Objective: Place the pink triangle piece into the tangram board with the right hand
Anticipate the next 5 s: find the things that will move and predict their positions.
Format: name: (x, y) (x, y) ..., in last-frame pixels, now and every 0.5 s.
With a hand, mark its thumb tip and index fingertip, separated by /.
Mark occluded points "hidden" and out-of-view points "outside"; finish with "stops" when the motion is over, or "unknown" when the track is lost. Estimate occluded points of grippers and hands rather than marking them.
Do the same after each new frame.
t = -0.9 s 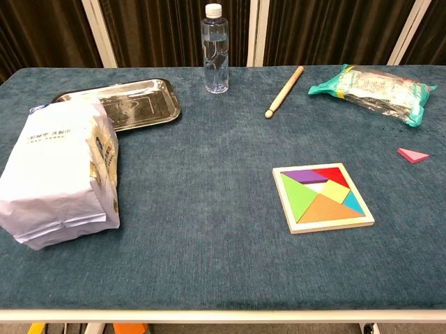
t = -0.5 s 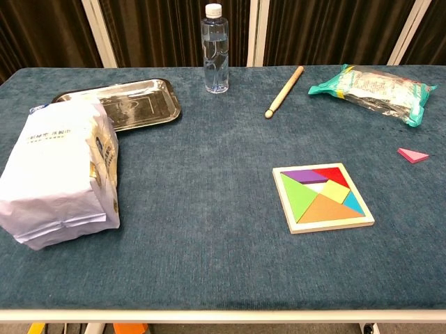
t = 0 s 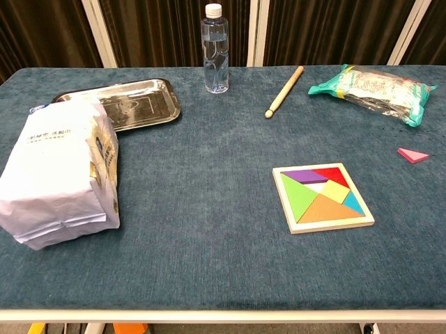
pink triangle piece: (413, 155) (413, 155) (413, 155) (413, 155) (413, 155) (411, 157) (410, 159) (411, 160) (413, 159) (410, 152) (368, 141)
right robot hand: outside outside (444, 146)/(429, 110) (434, 169)/(418, 136) (426, 171)/(412, 145) (419, 172)/(408, 151) (414, 173)/(406, 154) (413, 170)/(406, 155) (415, 168)/(408, 155) (412, 160)/(406, 149) (371, 148)/(363, 136)

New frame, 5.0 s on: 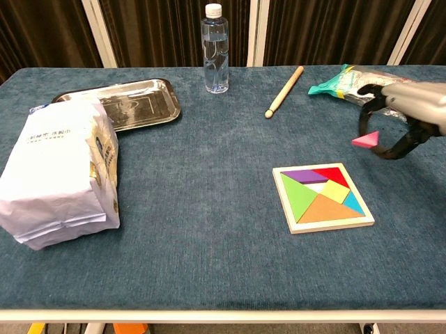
pink triangle piece: (368, 141) (328, 169) (325, 177) (322, 178) (319, 181) (314, 183) stops
right robot hand: (371, 148)/(363, 136) (332, 177)/(323, 165) (330, 186)/(320, 173) (326, 187)/(317, 175) (323, 189)/(314, 177) (318, 191)/(309, 180) (318, 191)/(302, 163) (323, 172)/(303, 153) (347, 151)/(317, 164) (347, 148)/(316, 169) (344, 150)/(317, 175)

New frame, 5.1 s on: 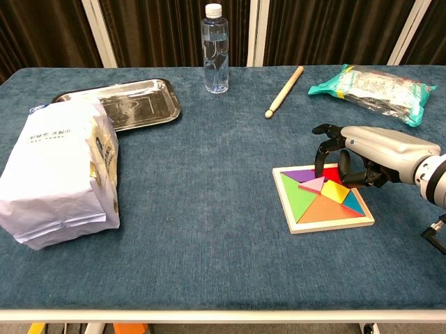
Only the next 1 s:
right robot hand: (344, 151)/(318, 177) (346, 151)/(319, 178) (334, 154)/(308, 182)

